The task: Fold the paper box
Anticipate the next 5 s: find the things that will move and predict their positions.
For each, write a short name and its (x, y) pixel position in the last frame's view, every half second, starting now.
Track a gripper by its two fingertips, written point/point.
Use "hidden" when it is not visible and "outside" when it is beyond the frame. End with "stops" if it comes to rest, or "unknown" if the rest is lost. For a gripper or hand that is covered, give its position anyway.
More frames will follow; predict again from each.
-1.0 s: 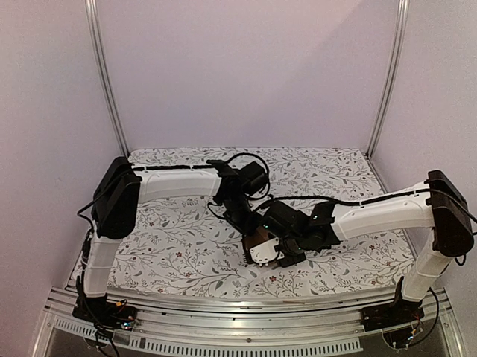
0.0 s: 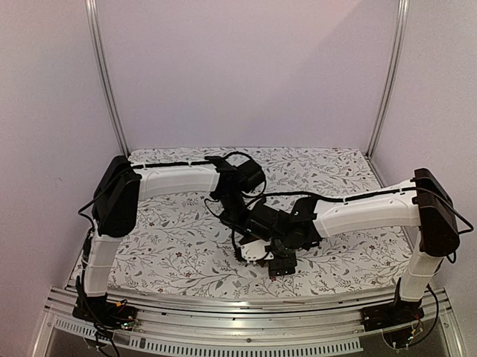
brown cardboard box: (265, 238) (269, 233) (268, 231) (269, 229) (272, 227) (275, 224) (277, 222) stops
robot's left gripper: (248, 236)/(248, 236) (249, 236)/(249, 236) (249, 236)/(250, 236) (243, 230)/(250, 230) (220, 247)/(224, 248) (243, 247)/(244, 247) (238, 246)/(239, 246) (255, 244)/(255, 244) (262, 239)/(262, 239) (259, 238)/(259, 238) (255, 240)/(255, 240)
robot's right gripper: (275, 271)/(270, 242) (272, 273)/(270, 240) (271, 262)/(271, 239) (269, 256)/(270, 237) (267, 255)/(269, 236) (276, 252)/(278, 232) (273, 250)/(277, 231) (267, 251)/(272, 231) (265, 252)/(269, 231) (265, 247)/(270, 227) (272, 247)/(278, 225)

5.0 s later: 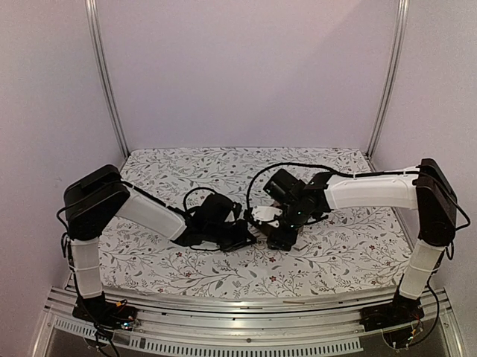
brown cardboard box: (279, 222) (281, 223) (282, 225) (282, 229) (280, 233) (280, 238) (283, 240) (280, 239) (278, 239) stops
robot's left gripper: (255, 240)/(255, 240) (255, 239)/(255, 239) (257, 237)/(258, 237) (267, 241)/(267, 241) (255, 245)/(255, 245) (263, 259)/(263, 259) (273, 258)/(273, 258) (260, 257)/(260, 257) (260, 268)/(260, 268) (278, 268)/(278, 268) (240, 276)/(240, 277)
robot's right gripper: (271, 247)/(277, 226) (290, 201)/(300, 187) (302, 204)/(306, 199) (290, 218)/(294, 213) (289, 226)/(294, 220) (291, 230)/(296, 224) (292, 232)/(297, 226) (292, 232)/(299, 227) (298, 231)/(304, 227) (294, 237)/(299, 233) (291, 223)/(296, 218)

